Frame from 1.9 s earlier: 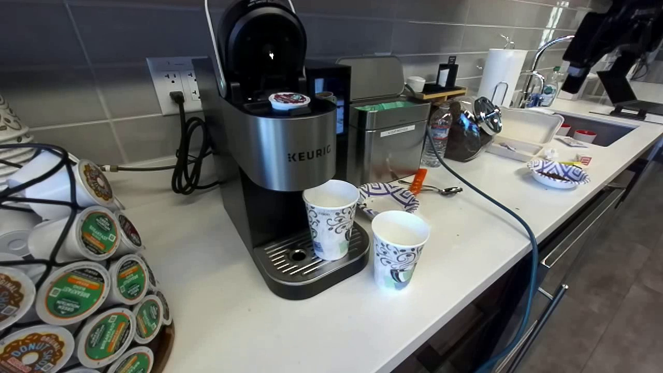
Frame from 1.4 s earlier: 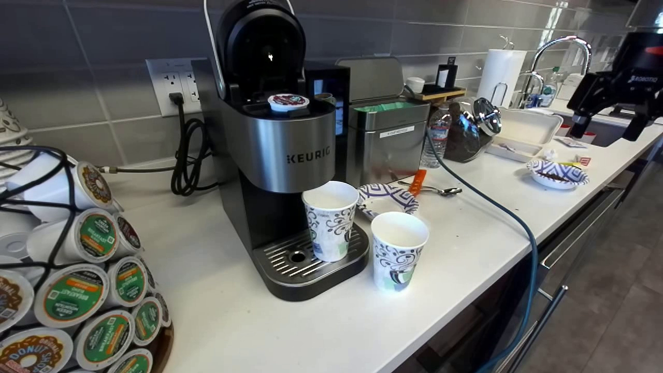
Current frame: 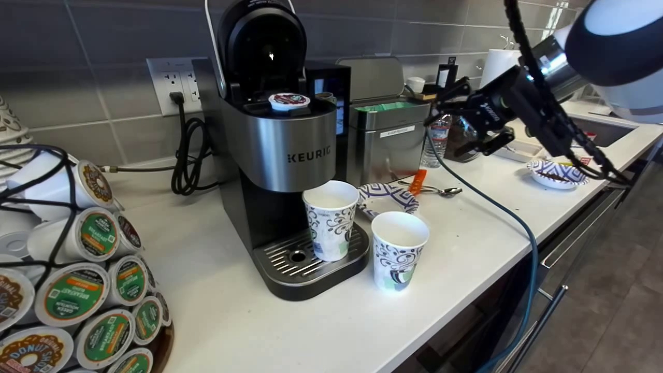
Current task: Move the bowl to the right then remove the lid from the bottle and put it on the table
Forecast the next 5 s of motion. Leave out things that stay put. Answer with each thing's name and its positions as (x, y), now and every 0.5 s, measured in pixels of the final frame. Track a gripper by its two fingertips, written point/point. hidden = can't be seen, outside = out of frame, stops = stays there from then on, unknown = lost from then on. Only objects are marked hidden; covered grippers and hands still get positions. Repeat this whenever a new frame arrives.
blue patterned paper bowl: (387, 202) (387, 202) (387, 202) (387, 202) (387, 202) (387, 202) (387, 202) (387, 202) (387, 202) (385, 199) (413, 182)
gripper: (454, 153)/(426, 126) (391, 112)/(367, 75) (401, 135)/(391, 95) (475, 225)/(467, 192) (473, 224)/(458, 202) (460, 201)/(443, 178) (439, 203)/(421, 179) (422, 204)/(404, 181) (410, 200)/(399, 187) (403, 200)/(402, 199) (427, 186)/(426, 186)

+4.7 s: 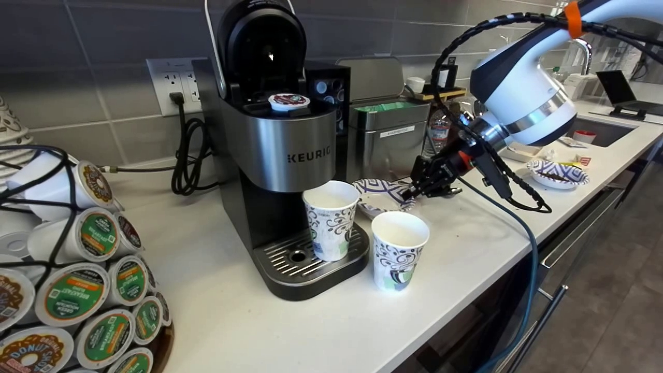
blue patterned paper bowl: (384, 198) (430, 176) (508, 176) (544, 166) (528, 148) (514, 160) (509, 183) (506, 189) stops
gripper: (405, 200)/(405, 199) (450, 176)/(449, 175) (534, 182)/(534, 181) (580, 177)/(580, 176) (551, 149)/(551, 148) (535, 172)/(534, 171) (533, 199)/(532, 198) (544, 182)/(530, 166) (582, 161)/(548, 146) (586, 135)/(560, 125) (587, 133)/(561, 123)

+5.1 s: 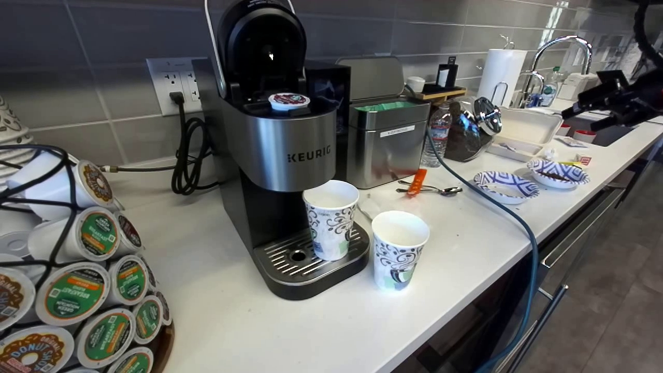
shiny metal jar lid: (487, 116) (487, 116) (487, 116) (487, 116) (487, 116) (487, 116) (487, 116) (487, 116) (492, 112) (505, 104) (526, 114)
gripper: (589, 128)/(563, 117) (583, 81)/(573, 63) (544, 122)/(529, 112) (529, 107)/(511, 107) (520, 106)/(505, 109) (513, 109)/(499, 111) (508, 112)/(495, 112) (499, 113)/(492, 114) (499, 113)/(493, 113) (517, 101)/(510, 100) (538, 111)/(532, 109)

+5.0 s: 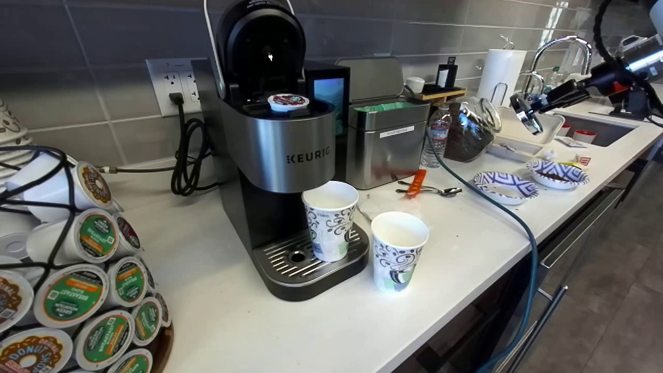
shiny metal jar lid: (526, 114) (497, 124) (469, 154) (454, 151) (439, 156) (440, 163) (441, 169) (443, 175) (443, 174) (441, 176) (437, 195)
gripper: (538, 111)/(532, 109) (509, 112)/(506, 113) (472, 146)/(471, 154) (457, 135)/(458, 146) (443, 140)/(444, 151) (440, 148)/(440, 159) (446, 155)/(448, 166) (445, 159)/(447, 169) (444, 158)/(446, 168) (443, 161)/(445, 171) (439, 180)/(440, 191)

